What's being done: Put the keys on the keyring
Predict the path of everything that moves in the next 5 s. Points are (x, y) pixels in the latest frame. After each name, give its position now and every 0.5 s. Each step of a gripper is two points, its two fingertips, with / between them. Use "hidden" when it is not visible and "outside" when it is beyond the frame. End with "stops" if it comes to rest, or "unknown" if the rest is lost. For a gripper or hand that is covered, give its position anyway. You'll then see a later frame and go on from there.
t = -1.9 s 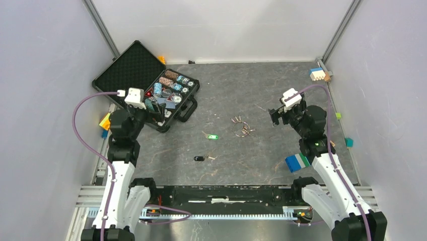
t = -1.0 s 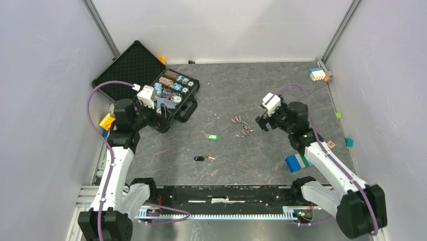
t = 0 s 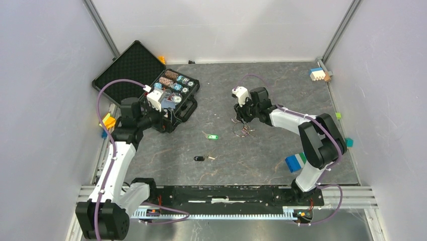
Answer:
large metal keyring with clips: (242, 127) (242, 127) (242, 127) (242, 127) (242, 127) (242, 127) (242, 128) (236, 133) (233, 138) stops
robot's left gripper: (166, 113)/(181, 120) (167, 114)/(181, 121) (167, 114)/(181, 121) (167, 114)/(181, 121) (167, 114)/(181, 122) (167, 114)/(181, 122) (168, 114)/(182, 122) (191, 122)/(198, 134) (215, 129)/(216, 138) (219, 138)/(219, 143) (222, 137)/(221, 142)
robot's right gripper: (237, 118)/(241, 114) (238, 118)/(241, 115) (233, 120)/(236, 116) (231, 120)/(233, 117) (232, 123)/(234, 119) (232, 122)/(234, 119) (233, 121)/(233, 121) (224, 126)/(224, 126) (223, 137)/(223, 137) stops

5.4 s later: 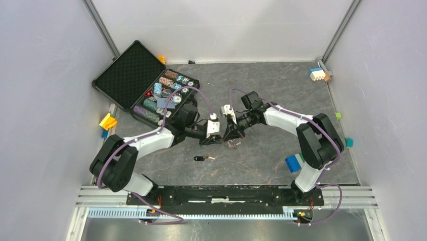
large metal keyring with clips: (232, 141) (232, 141) (232, 141) (232, 141) (231, 141) (232, 138) (232, 137) (234, 136) stops
robot's left gripper: (222, 139)/(222, 142) (222, 139)/(222, 141) (222, 138)/(222, 140) (223, 139)/(223, 140) (223, 139)/(223, 139) (228, 131)/(228, 131) (228, 132)/(228, 132) (229, 131)/(229, 131) stops
robot's right gripper: (223, 139)/(223, 139) (224, 139)/(224, 139) (224, 139)/(224, 139) (224, 140)/(224, 140) (226, 139)/(225, 134) (231, 131)/(231, 122) (234, 134)/(234, 125) (232, 137)/(232, 127) (232, 135)/(232, 129) stops

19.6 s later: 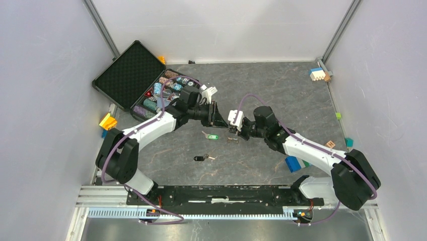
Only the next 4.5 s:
large metal keyring with clips: (232, 134) (232, 134) (233, 133) (234, 132) (237, 131) stops
robot's left gripper: (226, 126)/(228, 126) (222, 123)/(225, 124) (212, 123)/(214, 127) (203, 132)/(204, 139) (207, 131)/(204, 138) (210, 128)/(206, 135) (212, 134)/(208, 139) (211, 136)/(209, 138) stops
robot's right gripper: (230, 129)/(230, 129) (230, 130)/(230, 129) (231, 128)/(231, 128) (233, 127)/(233, 127) (235, 126)/(235, 125) (236, 125)/(237, 125) stops

